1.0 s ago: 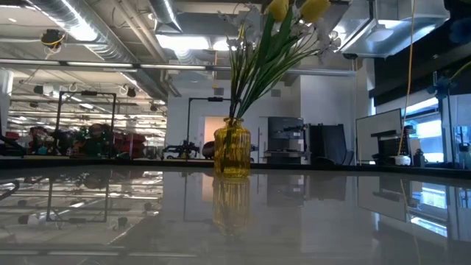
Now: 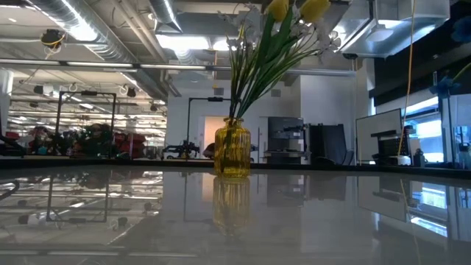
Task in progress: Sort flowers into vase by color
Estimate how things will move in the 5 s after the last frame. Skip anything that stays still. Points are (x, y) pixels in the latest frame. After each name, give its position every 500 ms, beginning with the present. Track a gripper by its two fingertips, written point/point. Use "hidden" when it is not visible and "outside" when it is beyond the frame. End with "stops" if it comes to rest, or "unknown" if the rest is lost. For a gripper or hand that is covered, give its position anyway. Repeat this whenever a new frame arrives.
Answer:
blue artificial flowers: (459, 57) (460, 57) (460, 57) (460, 57) (465, 47) (450, 39) (437, 38) stops
robot's left gripper: outside outside outside outside (201, 36)/(196, 16) (198, 22)/outside (194, 18)/outside (192, 32)/(186, 16) (187, 49)/(183, 34) (151, 69)/(147, 56) (135, 66)/(127, 53)
robot's right gripper: outside outside outside outside outside outside outside outside outside outside (372, 14)/(372, 14)

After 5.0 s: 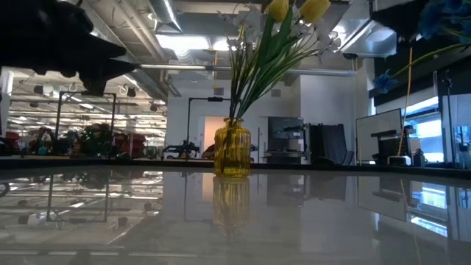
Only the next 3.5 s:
robot's left gripper: (135, 66)/(127, 53) (132, 63)/(122, 49) (133, 72)/(122, 59) (120, 63)/(108, 50) (122, 66)/(112, 54) stops
robot's right gripper: (372, 14)/(372, 14) (372, 49)/(372, 49) (371, 71)/(370, 71) stops

